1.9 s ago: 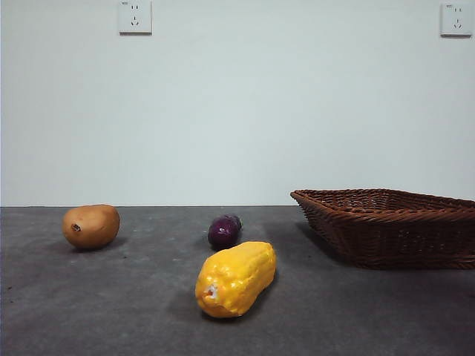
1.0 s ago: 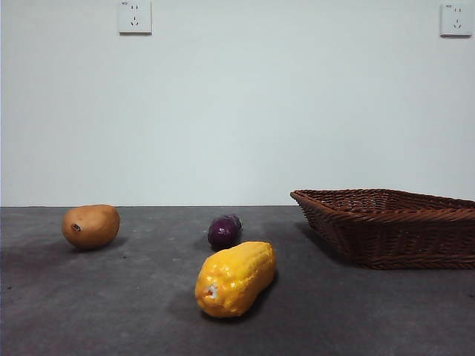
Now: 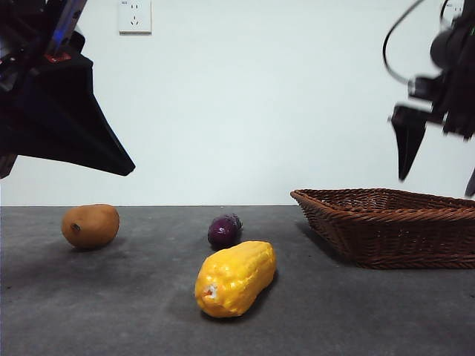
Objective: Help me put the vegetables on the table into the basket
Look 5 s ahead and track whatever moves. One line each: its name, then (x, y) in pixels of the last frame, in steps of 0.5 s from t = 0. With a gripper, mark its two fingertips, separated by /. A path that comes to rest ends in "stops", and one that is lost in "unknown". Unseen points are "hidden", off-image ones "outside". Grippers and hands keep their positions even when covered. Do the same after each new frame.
yellow bumpy squash: (235, 279) (235, 279) (235, 279) (235, 279) (233, 280) (240, 192) (259, 16) (260, 79) (289, 127) (305, 131) (312, 132)
brown potato: (91, 226) (91, 226) (91, 226) (91, 226) (91, 226) (91, 226) (91, 226) (91, 226) (91, 226) (91, 226) (96, 218)
brown wicker basket: (389, 228) (389, 227) (401, 208) (404, 105) (409, 88) (410, 78) (385, 78) (349, 98) (362, 112) (371, 115) (374, 116)
left gripper: (125, 175)/(134, 167) (123, 181)/(132, 175) (139, 162)/(154, 151) (185, 225)/(255, 198) (207, 251)/(259, 249) (223, 182)/(269, 187) (235, 20)/(281, 11) (215, 77)/(264, 55) (140, 112)/(212, 80) (85, 198)/(151, 184) (71, 221)/(126, 221)
right gripper: (402, 181)/(468, 197) (407, 218)/(467, 226) (445, 192)/(455, 193) (462, 88)/(474, 89) outside outside (444, 51)/(458, 53) (381, 81)/(395, 80) (392, 91)/(405, 89) (411, 92)/(423, 90) (418, 93)/(430, 90)

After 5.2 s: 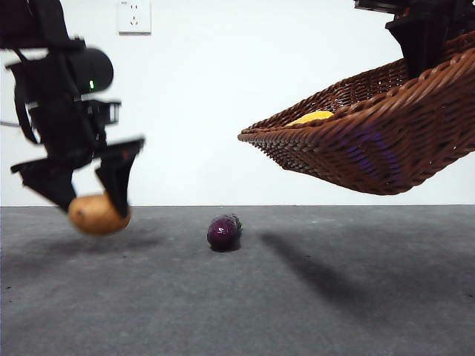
brown potato: (99, 214) (193, 34) (279, 19) (334, 44) (393, 73) (434, 74) (441, 70) (444, 67) (442, 66) hidden (368, 74)
purple eggplant: (224, 231) (224, 231) (224, 231) (224, 231) (224, 231) (224, 231) (223, 231) (229, 178) (242, 97) hidden hidden
brown wicker basket: (374, 116) (370, 111) (346, 82) (349, 81) (388, 111) (403, 116) (405, 116) (405, 114) (389, 96) (355, 59) (366, 97)
left gripper: (76, 215)/(125, 218) (166, 53)/(224, 23) (248, 39)/(302, 6) (262, 55)/(325, 20) (219, 120)/(288, 89) (195, 200)/(253, 190) (199, 230)/(244, 227) (209, 181)/(238, 182) (240, 82)/(270, 76) (294, 37)/(326, 22) (247, 44)/(319, 0)
right gripper: (418, 93)/(430, 90) (410, 86)/(423, 84) outside outside (441, 86)/(452, 86) (470, 88)/(474, 88) (473, 87)/(474, 87) (474, 85)/(474, 85) (474, 84)/(474, 84) outside (410, 79)/(424, 79)

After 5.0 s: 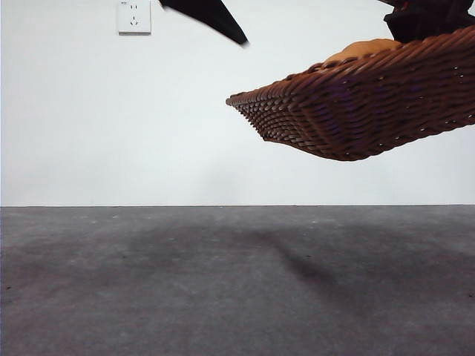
yellow bumpy squash: hidden (330, 174) (341, 205) (342, 219) stops
brown potato: (367, 70) (372, 162) (374, 198) (382, 212) stops
brown wicker basket: (365, 93) (382, 173) (383, 211) (382, 227) stops
right gripper: (410, 76)/(424, 76) (414, 155)/(424, 154) (411, 196)/(435, 202) (407, 206)/(454, 218) outside outside outside outside outside (473, 59)/(474, 67) (446, 32)/(474, 45)

